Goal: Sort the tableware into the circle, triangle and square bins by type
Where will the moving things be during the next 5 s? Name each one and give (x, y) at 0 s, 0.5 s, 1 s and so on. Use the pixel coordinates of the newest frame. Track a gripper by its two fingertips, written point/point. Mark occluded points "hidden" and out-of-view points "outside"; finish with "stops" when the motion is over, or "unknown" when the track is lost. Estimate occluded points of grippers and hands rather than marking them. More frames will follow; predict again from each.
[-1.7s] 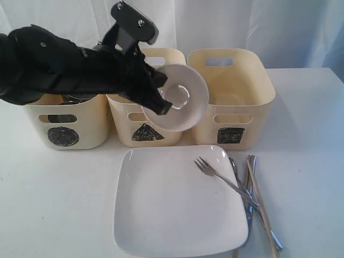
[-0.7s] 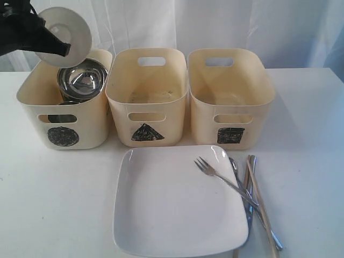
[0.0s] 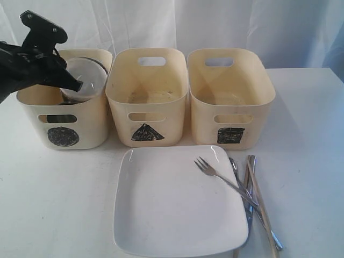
left gripper: (81, 86)/(67, 66) (69, 40)/(50, 22) (49, 56)/(34, 40) (28, 87)/(18, 74) (6, 118)/(3, 107) (12, 176)/(8, 168) outside outside outside outside outside

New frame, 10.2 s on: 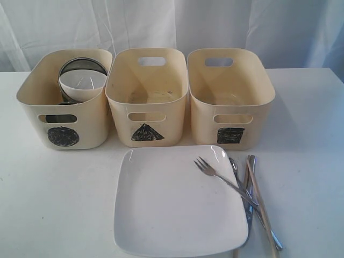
metal fork: (226, 181) (226, 181) (226, 181) (226, 181) (226, 181) (226, 181) (226, 181) (226, 181) (224, 181) (220, 182) (220, 173)
white square plate: (180, 202) (180, 202) (180, 202) (180, 202) (180, 202) (180, 202) (180, 202) (180, 202) (180, 202) (173, 202) (172, 203)
right gripper: outside outside (233, 172)/(241, 154) (219, 196)/(223, 174) (216, 204)/(219, 182) (216, 207)/(219, 185) (216, 210)/(219, 188) (212, 203)/(218, 182) (212, 205)/(219, 183) (212, 204)/(223, 184) (210, 196)/(220, 181)

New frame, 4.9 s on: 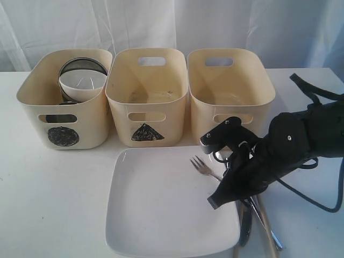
metal fork: (221, 181) (212, 144) (182, 88) (157, 52) (156, 94) (156, 111) stops
right gripper: (211, 203)/(220, 188) (205, 167)/(216, 154) (168, 109)/(178, 101) (137, 62)/(147, 57) (133, 60)/(146, 49) outside outside outside outside outside (322, 195)/(343, 175)

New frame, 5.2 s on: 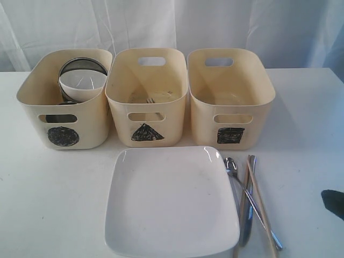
right gripper: (322, 195)/(343, 175) (309, 193)/(334, 172) (295, 192)/(325, 169) (276, 195)/(305, 175) (264, 228)/(270, 195) (254, 238)/(249, 200) (247, 220)/(249, 195) (238, 218)/(246, 196) (234, 221)/(245, 200) (234, 226)/(247, 206) (233, 221)/(249, 202)

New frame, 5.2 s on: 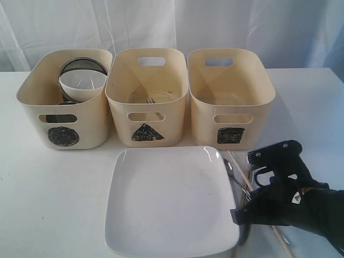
wooden chopstick: (262, 206) (265, 171) (255, 121) (225, 88) (193, 61) (177, 43) (168, 51) (157, 71) (146, 90) (142, 98) (142, 98)
right gripper: (233, 216)/(249, 198) (239, 180)/(252, 157) (234, 127)/(244, 108) (200, 86)/(216, 75) (166, 61)/(182, 54) (149, 45)/(164, 41) (156, 32)/(170, 31) (171, 19)/(187, 18) (187, 5)/(204, 5) (260, 3)/(273, 0) (326, 5)/(336, 0)

